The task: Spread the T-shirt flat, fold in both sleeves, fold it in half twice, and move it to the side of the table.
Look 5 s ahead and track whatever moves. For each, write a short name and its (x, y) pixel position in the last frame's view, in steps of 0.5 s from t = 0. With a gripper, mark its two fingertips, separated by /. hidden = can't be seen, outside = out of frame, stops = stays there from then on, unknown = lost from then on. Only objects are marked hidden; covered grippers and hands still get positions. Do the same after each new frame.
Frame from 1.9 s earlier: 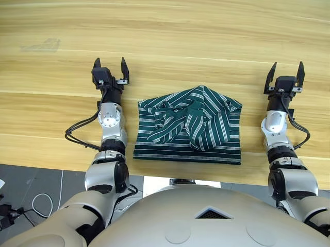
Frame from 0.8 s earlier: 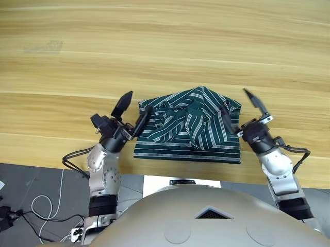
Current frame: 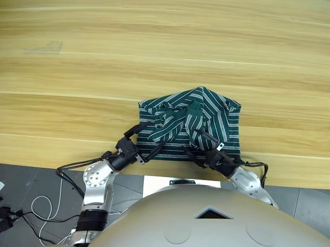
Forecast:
green striped T-shirt: (188, 129) (188, 129) (188, 129) (189, 129) (189, 130) (191, 129) (193, 122) (195, 123) (189, 65) (186, 38) (188, 63)
left gripper: (150, 121)/(165, 142) (144, 126)/(161, 144) (148, 123)/(163, 143) (151, 128)/(161, 140) (154, 133)/(159, 138) (153, 128)/(155, 131) (146, 108)/(148, 110) (140, 111)/(143, 114) outside outside outside
right gripper: (183, 147)/(195, 130) (184, 158)/(196, 142) (186, 141)/(201, 126) (189, 141)/(199, 130) (191, 140)/(196, 135) (202, 132)/(205, 129) (226, 99)/(230, 97) (248, 92)/(252, 89) outside outside outside

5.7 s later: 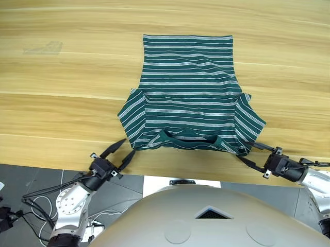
green striped T-shirt: (191, 98) (191, 98) (190, 98) (190, 99) (189, 98) (189, 97) (188, 99) (188, 102) (189, 104) (194, 105) (198, 105)
left gripper: (126, 139)/(135, 150) (110, 105)/(130, 117) (144, 91)/(161, 106) (159, 110)/(172, 126) (147, 97)/(163, 108) (134, 83)/(153, 90) (129, 113)/(145, 111) (108, 107)/(124, 102) (78, 82)/(96, 75) (81, 89)/(99, 81) (86, 91)/(103, 83)
right gripper: (237, 155)/(246, 143) (241, 127)/(254, 111) (204, 117)/(213, 99) (204, 105)/(213, 87) (202, 100)/(214, 84) (200, 95)/(215, 81) (201, 95)/(216, 81) (205, 96)/(221, 86) (210, 97)/(227, 92) (223, 70)/(244, 68) (228, 55)/(250, 54)

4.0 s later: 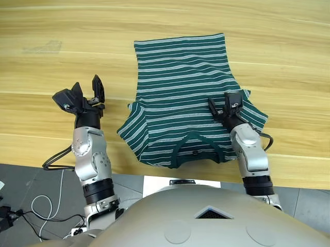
green striped T-shirt: (188, 104) (193, 105) (198, 105) (198, 105) (200, 102) (203, 100) (208, 94) stops
left gripper: (78, 82)/(96, 75) (81, 88)/(98, 81) (86, 92)/(102, 84) (96, 78)/(113, 72) (102, 72)/(120, 66) (108, 66)/(127, 61) (110, 70)/(131, 67) (91, 111)/(104, 124) (135, 110)/(138, 125) (144, 93)/(145, 110) (144, 92)/(144, 106)
right gripper: (209, 98)/(226, 93) (222, 72)/(243, 70) (230, 53)/(252, 53) (204, 81)/(221, 69) (205, 73)/(220, 62) (206, 65)/(220, 56) (216, 47)/(234, 39) (323, 16)/(324, 22) (329, 4)/(329, 10) (329, 0)/(329, 8) (329, 0)/(329, 6)

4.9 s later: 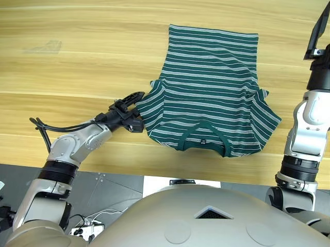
left gripper: (144, 92)/(144, 107) (142, 92)/(141, 102) (139, 93)/(139, 97) (156, 104)/(156, 107) (172, 101)/(173, 108) (164, 92)/(172, 101) (150, 80)/(166, 92) (143, 76)/(163, 89) (147, 84)/(165, 96) (151, 90)/(167, 101) (156, 88)/(171, 100)
right gripper: (329, 0)/(329, 6) (329, 0)/(329, 6) (328, 1)/(329, 6) (313, 5)/(329, 8) (304, 8)/(329, 11) (301, 46)/(326, 45) (299, 94)/(321, 86) (278, 119)/(297, 106) (227, 111)/(243, 96) (183, 107)/(196, 90) (171, 113)/(182, 98)

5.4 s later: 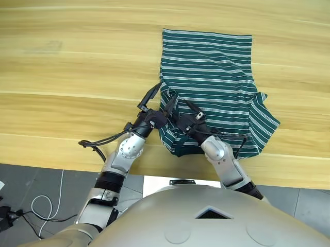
left gripper: (161, 82)/(177, 94) (156, 76)/(171, 89) (129, 58)/(150, 68) (116, 56)/(140, 64) (117, 66)/(139, 73) (95, 52)/(124, 63) (93, 56)/(121, 66) (92, 59)/(121, 69) (93, 64)/(122, 73) (93, 67)/(122, 76) (96, 70)/(123, 78)
right gripper: (171, 113)/(183, 99) (181, 113)/(192, 99) (180, 88)/(201, 68) (224, 91)/(248, 72) (299, 118)/(318, 107) (262, 135)/(276, 122) (280, 139)/(293, 125) (267, 127)/(278, 109) (273, 123)/(283, 103) (273, 116)/(275, 113) (266, 107)/(268, 104)

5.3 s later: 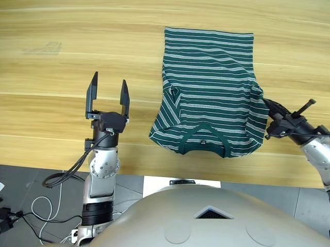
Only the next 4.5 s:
green striped T-shirt: (210, 95) (207, 93) (212, 94) (216, 94) stops
left gripper: (97, 72)/(124, 79) (105, 73)/(130, 82) (123, 64)/(143, 77) (131, 56)/(146, 73) (144, 111)/(147, 125) (165, 131)/(163, 144) (173, 132)/(171, 146) (177, 129)/(174, 144) stops
right gripper: (262, 101)/(263, 98) (239, 107)/(240, 104) (246, 105)/(255, 93) (263, 90)/(284, 70) (264, 116)/(276, 99) (277, 127)/(289, 109) (266, 136)/(275, 119) (254, 137)/(260, 120) (256, 148)/(259, 131) (257, 152)/(260, 135)

